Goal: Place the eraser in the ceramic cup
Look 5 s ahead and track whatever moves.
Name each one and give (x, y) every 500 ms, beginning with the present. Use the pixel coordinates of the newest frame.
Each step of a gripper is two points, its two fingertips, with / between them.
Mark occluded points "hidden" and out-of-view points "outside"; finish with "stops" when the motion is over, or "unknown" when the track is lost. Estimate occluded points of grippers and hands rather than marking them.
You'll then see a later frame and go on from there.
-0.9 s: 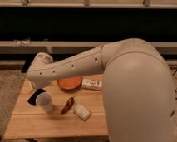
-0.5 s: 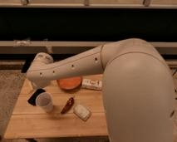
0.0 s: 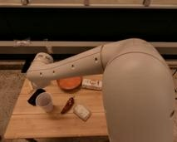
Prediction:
robot gripper: (30, 93)/(55, 84) (30, 93)/(55, 84) (30, 93)/(55, 84) (30, 92)/(53, 83) (27, 85)/(48, 76) (27, 87)/(47, 78) (27, 92)/(47, 83) (28, 96)/(48, 88) (29, 97)/(48, 90) (29, 98)/(48, 92) (31, 97)/(45, 94)

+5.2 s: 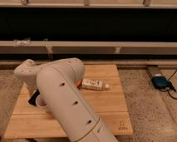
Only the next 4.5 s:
black eraser: (37, 97) (37, 98) (35, 95) (29, 87) (27, 83) (32, 84) (39, 87) (42, 91) (43, 93) (43, 98)
robot gripper: (31, 97)/(44, 95) (33, 96)/(42, 97) (30, 93)/(39, 94) (26, 84)/(35, 85) (22, 80)/(33, 81) (27, 81)/(38, 82) (35, 84)/(45, 85) (37, 88)/(48, 89) (37, 90)/(50, 91) (34, 89)/(54, 91)

